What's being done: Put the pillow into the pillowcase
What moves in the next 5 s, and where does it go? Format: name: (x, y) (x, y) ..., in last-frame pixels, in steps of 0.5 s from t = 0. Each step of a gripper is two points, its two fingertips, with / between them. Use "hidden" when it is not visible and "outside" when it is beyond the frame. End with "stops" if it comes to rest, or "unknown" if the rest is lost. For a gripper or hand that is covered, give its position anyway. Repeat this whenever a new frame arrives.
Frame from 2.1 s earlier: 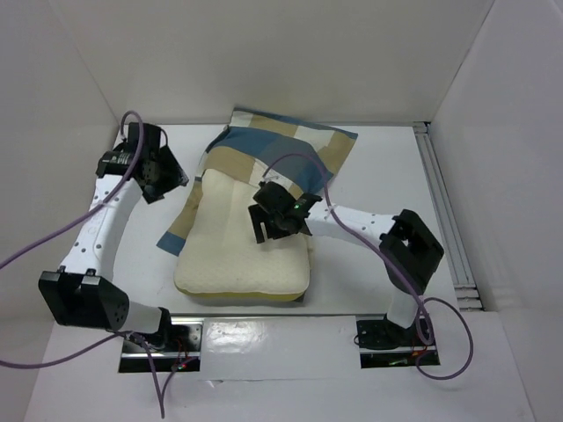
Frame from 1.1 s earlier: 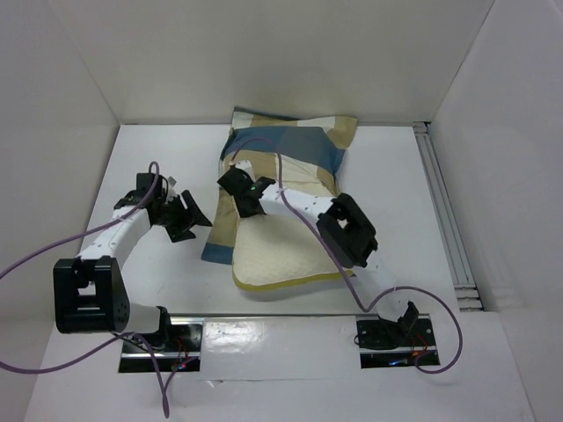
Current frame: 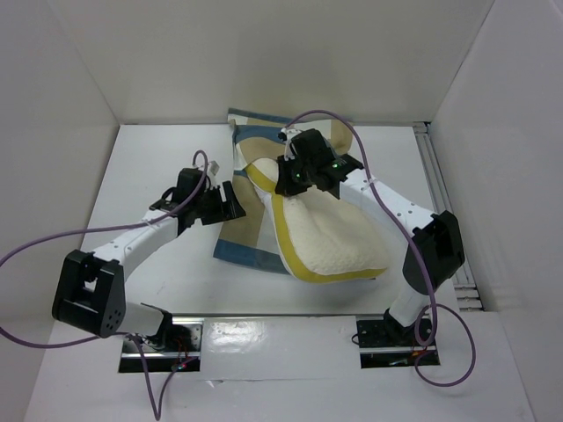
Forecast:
cream pillow with yellow band: (314, 212) (311, 203) (308, 195) (292, 194) (273, 196) (260, 197) (258, 198) (249, 200) (236, 204) (213, 213) (210, 211)
blue, tan and cream checked pillowcase: (291, 191) (291, 188) (290, 186) (274, 187) (253, 189) (239, 190) (236, 191) (227, 193) (219, 194) (205, 198) (203, 199)
robot's left gripper: (226, 217)/(244, 213) (228, 222)/(248, 219) (255, 214)/(255, 214) (265, 215)/(265, 215) (262, 247)/(262, 247) (225, 217)/(237, 215) (227, 224)/(237, 221) (208, 221)/(219, 219) (215, 210)/(225, 208) (225, 211)/(248, 208) (257, 231)/(257, 231)
robot's right gripper: (277, 191)/(277, 191) (277, 193)/(277, 193) (278, 184)/(279, 184) (251, 145)/(252, 145) (240, 185)/(241, 185) (242, 198)/(268, 191) (331, 182)/(344, 186) (309, 194)/(337, 197) (299, 225)/(299, 225) (277, 233)/(302, 229) (308, 226)/(334, 230)

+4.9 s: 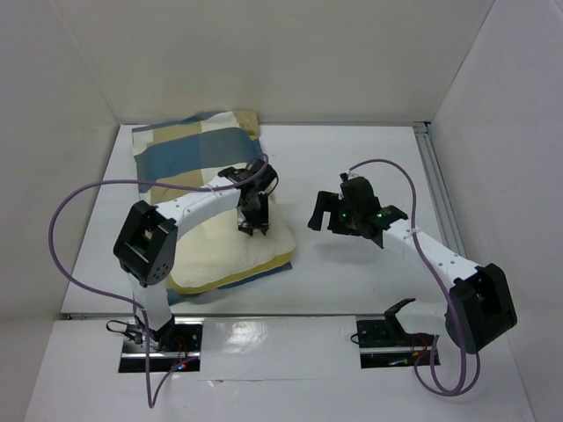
cream pillow with yellow band: (213, 213) (197, 203) (196, 203) (200, 202) (250, 187) (281, 185) (278, 186) (281, 187) (301, 186) (311, 185) (315, 185)
blue, tan and cream checked pillowcase: (205, 198) (197, 204) (198, 204) (204, 204) (257, 194) (289, 189) (287, 187) (287, 187) (302, 187) (310, 189) (315, 192)
robot's left gripper: (253, 233)/(264, 232) (225, 199)/(225, 199) (216, 197)/(216, 197) (219, 199)/(219, 199) (249, 193)/(249, 193) (280, 202)/(280, 202) (219, 196)/(238, 191) (186, 212)/(205, 201) (205, 222)/(227, 210) (219, 230)/(241, 220) (246, 232)/(267, 228)
robot's right gripper: (309, 225)/(335, 229) (287, 226)/(312, 227) (251, 210)/(272, 206) (263, 211)/(263, 211) (293, 215)/(293, 215) (322, 248)/(322, 248) (291, 206)/(320, 203) (296, 226)/(316, 225) (271, 185)/(301, 184) (288, 203)/(288, 203) (301, 211)/(302, 211)

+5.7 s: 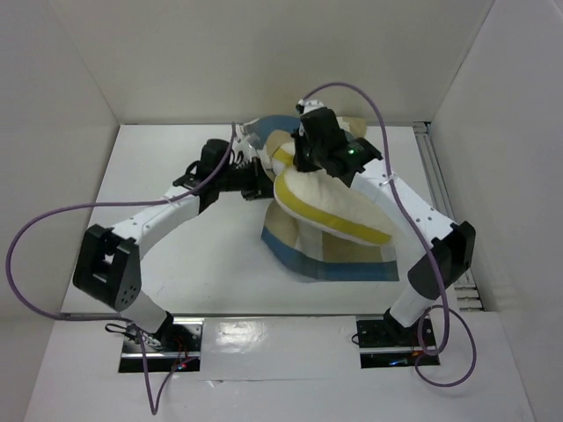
cream pillow with yellow band: (322, 184) (281, 189) (271, 163) (265, 187) (263, 200) (263, 200) (263, 200) (258, 201) (249, 202) (243, 215) (244, 225)
blue, tan and cream checked pillowcase: (321, 197) (270, 200) (261, 181) (257, 199) (257, 209) (257, 209) (257, 209) (249, 214) (237, 221) (221, 231) (220, 234)
robot's left gripper: (284, 195)/(284, 195) (263, 252)/(263, 252) (269, 217)/(269, 217) (246, 256)/(255, 254) (244, 220)/(262, 219) (234, 208)/(256, 208) (236, 209)/(252, 211) (253, 204)/(253, 204) (276, 166)/(276, 166) (271, 210)/(271, 210) (266, 189)/(273, 190)
robot's right gripper: (295, 162)/(296, 162) (267, 205)/(268, 205) (261, 152)/(262, 151) (237, 216)/(256, 209) (302, 187)/(324, 186) (323, 206)/(347, 210) (327, 216)/(352, 224) (300, 224)/(307, 227) (294, 167)/(294, 167) (281, 226)/(283, 226) (310, 201)/(333, 205)

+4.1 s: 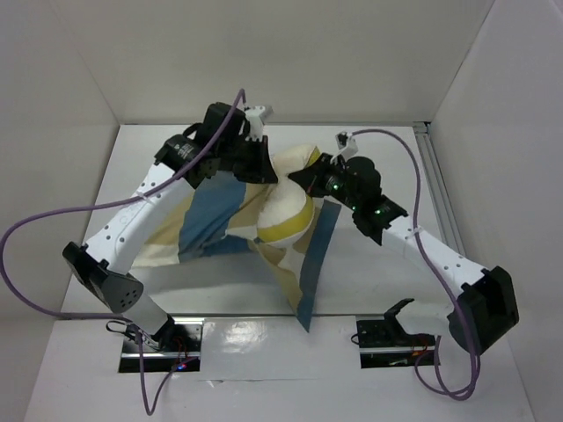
cream pillow with yellow band: (248, 206) (242, 218) (245, 227) (247, 229) (241, 222) (232, 213) (232, 213) (224, 206) (216, 198) (220, 199) (263, 190)
blue, tan and cream checked pillowcase: (236, 226) (217, 232) (224, 235) (227, 236) (229, 231) (230, 222) (230, 222) (227, 218) (224, 213) (229, 214) (267, 207)
robot's left gripper: (278, 179)/(278, 179) (270, 198)/(273, 198) (262, 189)/(271, 190) (225, 221)/(236, 220) (241, 210)/(249, 209) (242, 171)/(258, 170) (283, 223)/(307, 229) (280, 229)/(280, 229) (261, 199)/(261, 199) (262, 194)/(262, 194) (280, 195)/(280, 195)
robot's right gripper: (289, 177)/(289, 177) (277, 221)/(295, 222) (311, 204)/(335, 207) (298, 189)/(304, 190) (293, 219)/(293, 219) (272, 228)/(295, 222) (336, 220)/(362, 230) (329, 229)/(355, 235) (293, 214)/(317, 211) (293, 212)/(293, 212) (321, 227)/(321, 227)

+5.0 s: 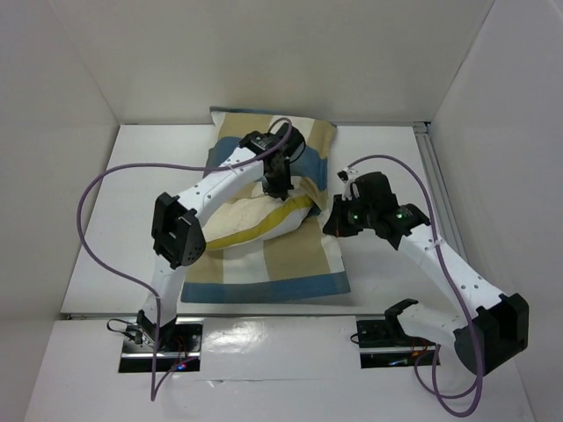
cream pillow with yellow band: (263, 190) (255, 190) (249, 190) (276, 211) (288, 220) (287, 221) (258, 208) (255, 213) (255, 214) (251, 208) (238, 188)
blue, tan and cream checked pillowcase: (267, 207) (256, 206) (248, 206) (279, 216) (290, 220) (290, 220) (250, 216) (246, 218) (245, 218) (242, 217) (226, 211)
robot's left gripper: (281, 197)/(281, 197) (258, 204)/(279, 204) (192, 204)/(210, 196) (236, 236)/(250, 233) (235, 198)/(257, 194) (233, 210)/(233, 210) (218, 245)/(223, 244) (260, 195)/(290, 195) (294, 212)/(321, 216) (291, 201)/(291, 201) (269, 178)/(269, 178)
robot's right gripper: (324, 230)/(324, 230) (328, 213)/(357, 214) (294, 220)/(295, 220) (306, 220)/(306, 220) (330, 222)/(356, 232) (332, 236)/(340, 240) (299, 171)/(311, 175) (338, 160)/(362, 173) (357, 218)/(378, 236) (354, 205)/(375, 217) (291, 187)/(300, 189)

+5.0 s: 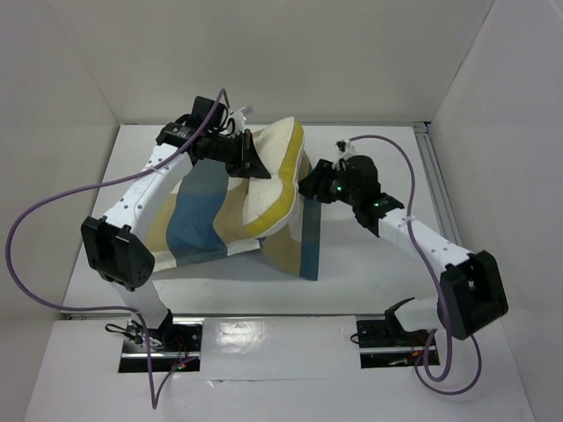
cream pillow with yellow band: (238, 189) (228, 180) (224, 182) (225, 193) (241, 203) (249, 205) (248, 198) (243, 194) (240, 190) (237, 186) (234, 187)
blue, tan and cream checked pillowcase: (227, 211) (211, 208) (203, 208) (211, 209) (223, 214) (228, 216) (227, 214) (223, 212) (219, 208) (215, 205) (210, 206)
robot's left gripper: (269, 177)/(269, 177) (254, 166)/(254, 166) (247, 165)/(247, 165) (229, 180)/(229, 180) (242, 203)/(242, 203) (268, 189)/(268, 189) (267, 185)/(267, 185) (262, 181)/(262, 181) (259, 178)/(259, 178) (252, 173)/(252, 173) (251, 175)/(251, 175)
robot's right gripper: (294, 186)/(304, 188) (260, 194)/(276, 198) (250, 182)/(256, 183) (291, 190)/(291, 190) (309, 209)/(309, 209) (298, 203)/(313, 208) (293, 197)/(296, 198) (294, 196)/(299, 198) (284, 205)/(292, 207) (273, 186)/(292, 193) (269, 185)/(283, 190)

